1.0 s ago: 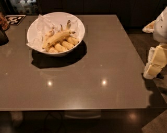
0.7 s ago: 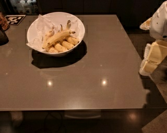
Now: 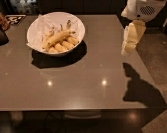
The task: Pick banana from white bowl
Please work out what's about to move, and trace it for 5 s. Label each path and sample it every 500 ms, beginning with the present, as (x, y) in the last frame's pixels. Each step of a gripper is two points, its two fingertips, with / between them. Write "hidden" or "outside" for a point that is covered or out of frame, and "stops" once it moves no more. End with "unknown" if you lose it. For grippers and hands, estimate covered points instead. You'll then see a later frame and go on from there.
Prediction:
robot gripper: (125, 55)/(122, 15) (121, 51)/(117, 11) (109, 40)/(104, 2) (99, 36)/(95, 2) (89, 33)/(86, 3) (80, 30)/(77, 5) (73, 31)/(69, 9) (65, 32)/(61, 13) (62, 34)/(58, 19) (64, 37)/(60, 23) (66, 40)/(63, 28)

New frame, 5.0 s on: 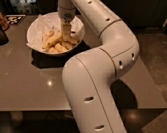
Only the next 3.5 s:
yellow banana: (57, 38) (57, 37) (56, 37) (57, 36) (59, 33) (60, 32) (61, 33) (62, 39)
robot gripper: (66, 40)/(63, 28) (66, 39)/(63, 29) (66, 38)/(64, 30) (66, 36)/(65, 30) (68, 33)/(66, 28) (70, 32)/(68, 26) (71, 34)/(69, 26) (73, 40)/(71, 31)

